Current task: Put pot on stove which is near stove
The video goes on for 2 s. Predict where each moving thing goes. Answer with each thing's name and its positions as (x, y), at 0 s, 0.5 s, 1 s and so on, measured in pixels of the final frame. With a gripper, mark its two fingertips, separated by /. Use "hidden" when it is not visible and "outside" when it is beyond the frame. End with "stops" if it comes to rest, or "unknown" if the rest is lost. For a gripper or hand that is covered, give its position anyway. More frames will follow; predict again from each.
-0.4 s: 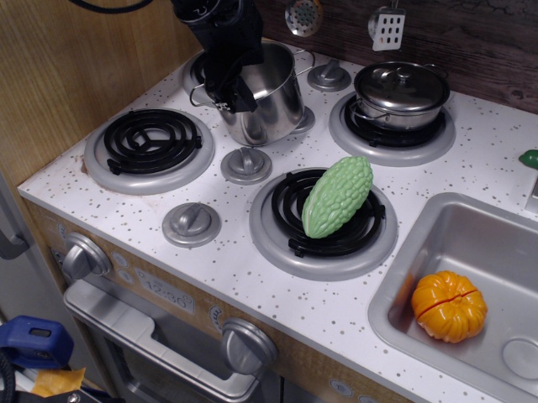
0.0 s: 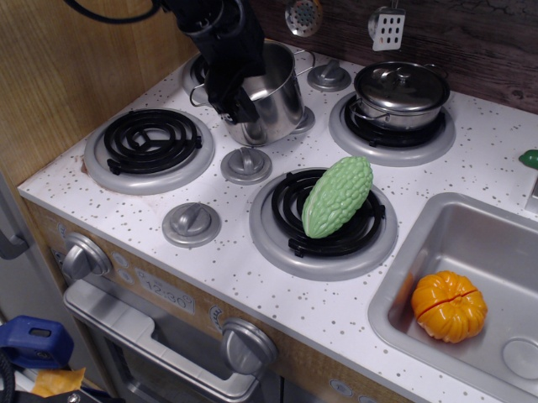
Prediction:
open steel pot: (257, 92) (257, 92) (257, 92) (243, 94) (219, 83)
black robot gripper: (235, 123)/(253, 118) (230, 140)/(248, 133) (224, 144)/(245, 132) (213, 143)/(235, 128) (187, 128)/(212, 112)

